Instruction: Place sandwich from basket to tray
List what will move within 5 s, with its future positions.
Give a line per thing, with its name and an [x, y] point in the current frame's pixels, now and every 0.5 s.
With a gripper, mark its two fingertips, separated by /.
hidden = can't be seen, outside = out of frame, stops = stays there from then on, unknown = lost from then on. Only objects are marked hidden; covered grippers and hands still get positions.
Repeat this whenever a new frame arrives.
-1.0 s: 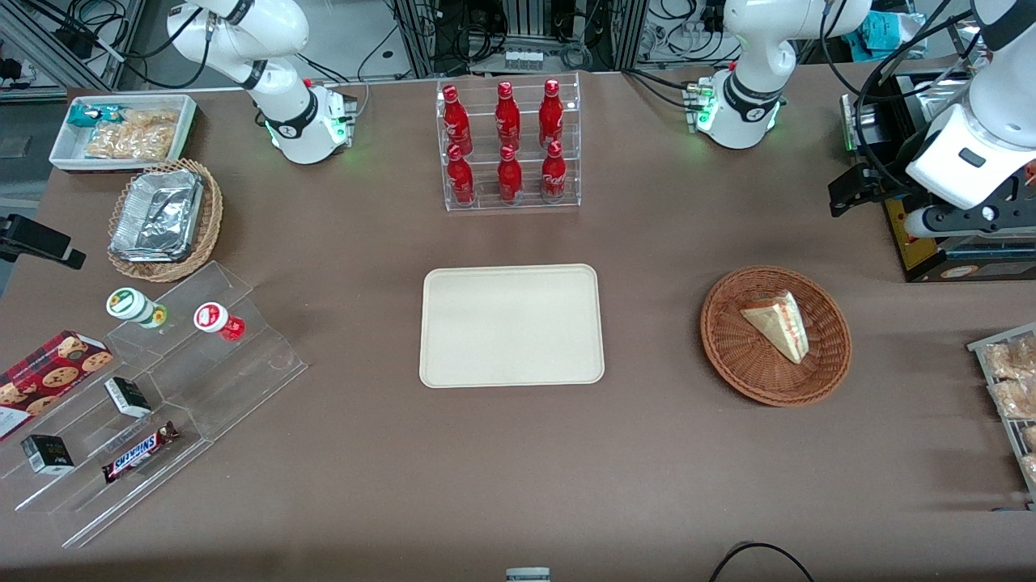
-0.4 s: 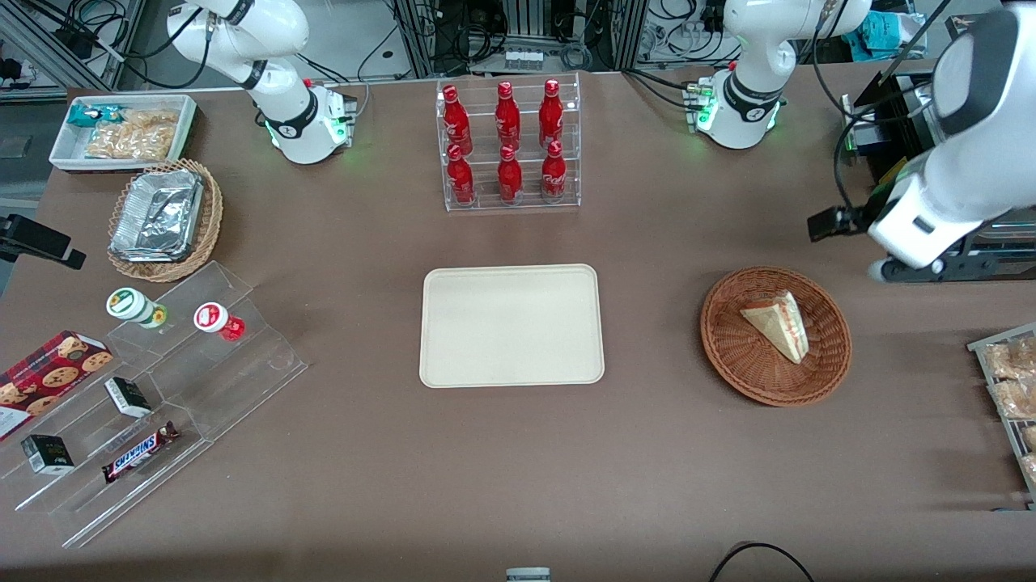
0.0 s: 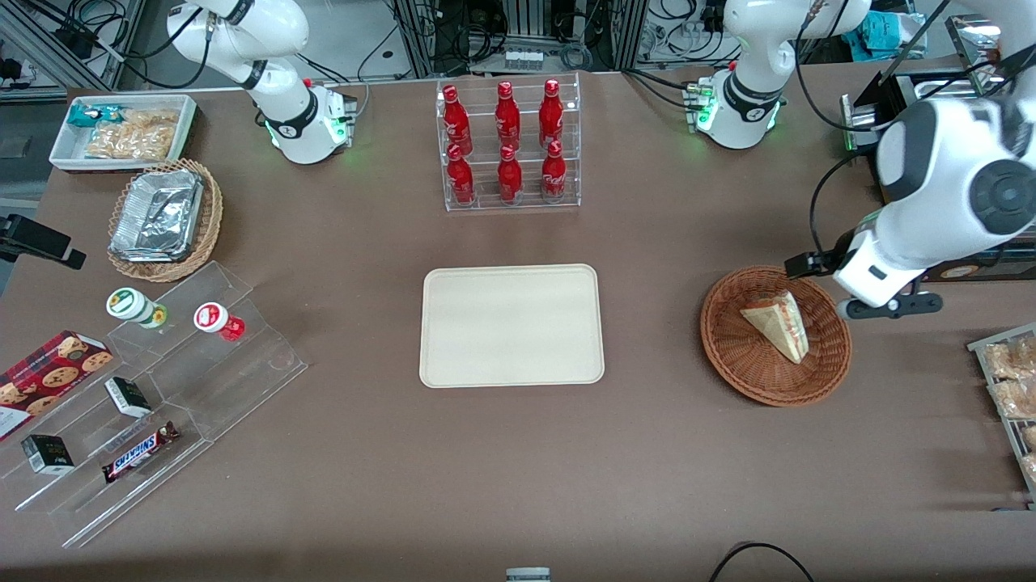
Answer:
triangular sandwich: [779, 325] [779, 325] [778, 325] [774, 324] [770, 323] [693, 330] [574, 330] [538, 328] [515, 327] stops
gripper: [792, 275]/[845, 270] [781, 297]/[821, 278] [777, 316]/[802, 284] [765, 324]/[782, 299] [767, 314]/[773, 306] [695, 303]/[703, 300] [571, 306]/[579, 304] [513, 302]/[520, 301] [507, 308]/[519, 305] [495, 306]/[538, 295] [560, 318]/[605, 299]

